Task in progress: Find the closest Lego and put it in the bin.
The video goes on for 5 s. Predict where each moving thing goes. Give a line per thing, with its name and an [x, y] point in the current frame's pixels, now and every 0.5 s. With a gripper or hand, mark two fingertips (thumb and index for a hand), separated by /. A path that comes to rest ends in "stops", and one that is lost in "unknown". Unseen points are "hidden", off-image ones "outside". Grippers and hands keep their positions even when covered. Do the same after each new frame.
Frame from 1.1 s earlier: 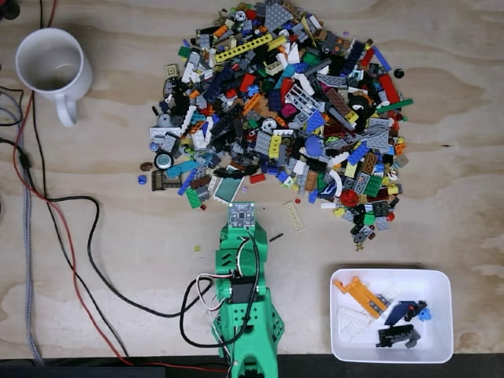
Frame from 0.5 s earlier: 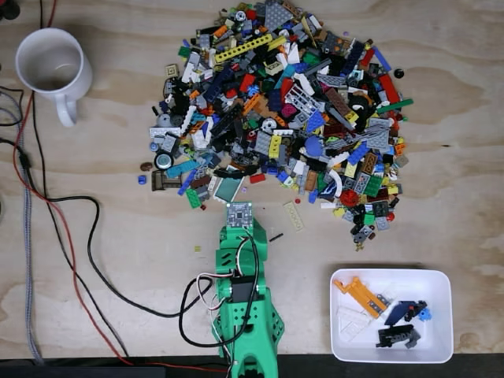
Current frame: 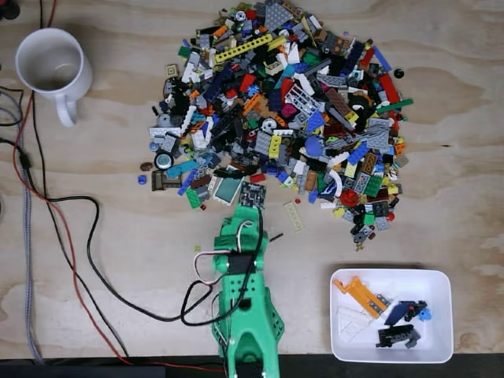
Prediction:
black curved Lego assembly: [237, 171] hidden hidden hidden hidden hidden hidden hidden hidden hidden [382, 285]
white-framed teal Lego window: [228, 186] hidden hidden hidden hidden hidden [237, 193] stops
human hand: outside [31, 364]/[11, 369] [35, 360]/[13, 366] [38, 366]/[22, 365] [41, 372]/[31, 364] outside outside outside outside outside outside
gripper: [243, 225]/[242, 229] [238, 187]/[231, 193] [239, 185]/[231, 191] [247, 183]/[237, 187] [249, 179]/[244, 180] [249, 179]/[245, 181] [280, 183]/[276, 186] [386, 287]/[380, 286] [389, 302]/[378, 299] [343, 226]/[343, 226] [245, 223]/[244, 223]

